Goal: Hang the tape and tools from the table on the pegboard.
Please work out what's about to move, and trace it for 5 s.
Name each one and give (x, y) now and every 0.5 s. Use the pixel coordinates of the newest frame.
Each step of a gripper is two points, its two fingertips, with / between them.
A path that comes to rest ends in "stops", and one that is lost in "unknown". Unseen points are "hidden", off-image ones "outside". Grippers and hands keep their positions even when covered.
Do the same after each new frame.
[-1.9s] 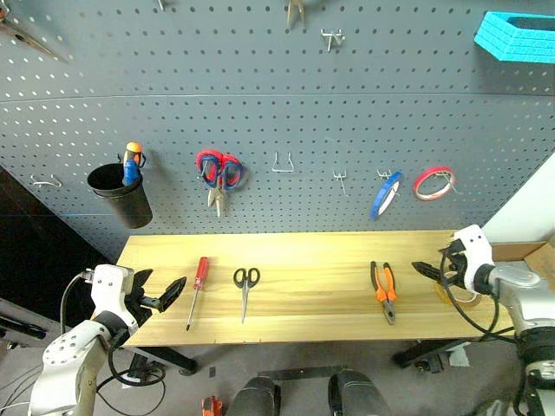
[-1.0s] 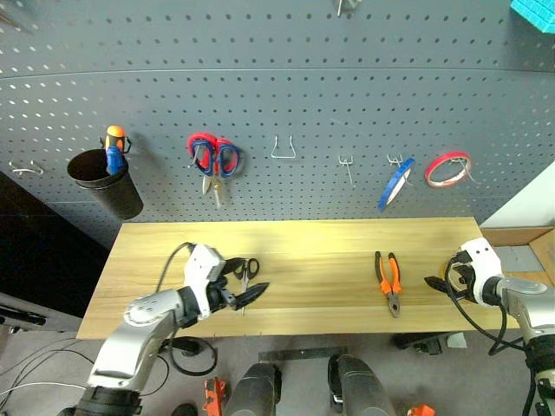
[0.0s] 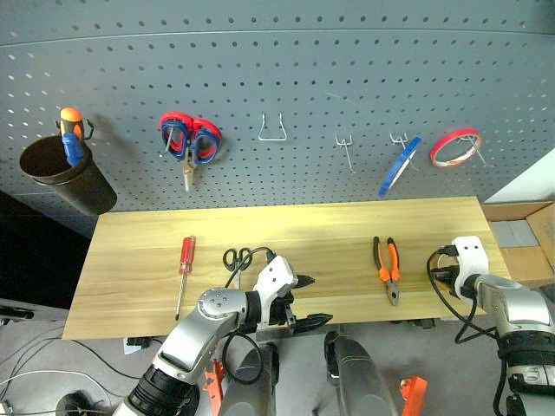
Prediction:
yellow tape roll: (466, 271) (402, 250) (352, 182) (333, 176) (329, 172) (323, 169) (324, 169) (325, 169) (327, 173) (332, 175) (335, 173)
orange and black pliers: (388, 270) (378, 263) (381, 264) (376, 267) (377, 268) (374, 266) (374, 266) (357, 246) (271, 149) (232, 79) (248, 92)
left gripper: (315, 281)/(333, 316) (287, 239)/(310, 270) (278, 226)/(304, 254) (275, 227)/(301, 253) (275, 235)/(300, 263) (276, 270)/(297, 302) (274, 274)/(296, 306) (265, 262)/(290, 292) (230, 213)/(267, 235) (201, 182)/(247, 196) (194, 187)/(242, 200)
right gripper: (447, 268)/(431, 273) (396, 260)/(388, 270) (342, 198)/(331, 206) (321, 190)/(312, 197) (335, 219)/(313, 241) (379, 252)/(357, 267) (384, 265)/(364, 270) (366, 248)/(350, 253) (284, 151)/(262, 170) (245, 83)/(221, 102) (258, 103)/(236, 112)

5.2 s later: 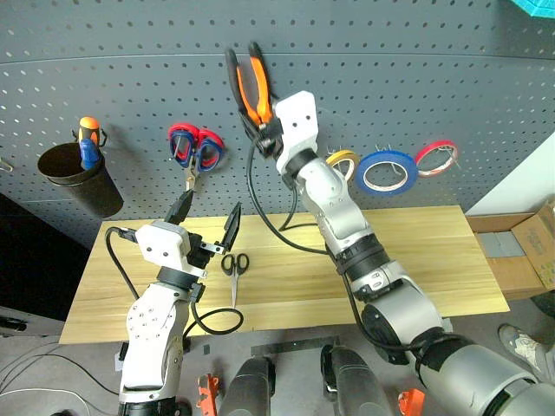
orange and black pliers: (254, 97) (265, 120) (268, 131) (268, 133) (270, 133) (274, 133) (278, 133) (281, 135) (278, 140) stops
small black-handled scissors: (235, 276) (235, 276) (235, 276) (235, 276) (237, 276) (232, 249) (227, 221) (217, 197) (197, 181) (195, 179) (196, 175)
left gripper: (192, 189)/(240, 202) (179, 199)/(226, 207) (188, 255)/(228, 253) (202, 290)/(238, 290) (218, 279)/(250, 279) (219, 255)/(241, 255) (220, 230)/(232, 231) (210, 207)/(221, 208) (193, 193)/(204, 193) (191, 188)/(201, 188) (190, 184)/(203, 185)
right gripper: (263, 111)/(242, 116) (277, 127)/(239, 130) (312, 173)/(283, 202) (297, 280)/(286, 321) (300, 274)/(285, 311) (284, 249)/(270, 289) (269, 223)/(255, 268) (267, 194)/(248, 238) (273, 161)/(247, 200) (271, 154)/(245, 194) (270, 151)/(243, 192)

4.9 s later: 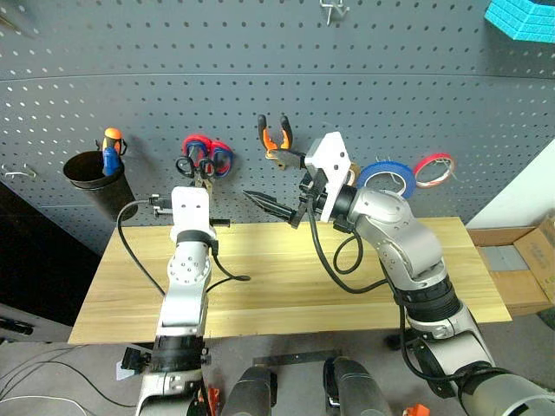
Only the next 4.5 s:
small black-handled scissors: (195, 176) (198, 172) (195, 175) (194, 175) (191, 175) (200, 173) (210, 172) stops
red-handled screwdriver: hidden hidden (188, 283) (187, 283) (185, 291) (153, 213) (56, 99) (49, 92) (77, 121) (105, 150)
left gripper: (193, 180)/(201, 180) (178, 201)/(212, 202) (166, 265)/(197, 264) (169, 271)/(196, 271) (180, 283)/(191, 283) (151, 210)/(159, 209) (53, 95)/(68, 92) (52, 98)/(68, 95) (104, 166)/(129, 166) (155, 233)/(189, 238)
right gripper: (270, 151)/(243, 192) (270, 151)/(242, 192) (268, 211)/(248, 252) (279, 239)/(263, 278) (279, 240)/(264, 279) (244, 197)/(228, 245) (227, 115)/(197, 162) (246, 121)/(214, 163) (290, 166)/(261, 197) (335, 210)/(308, 231)

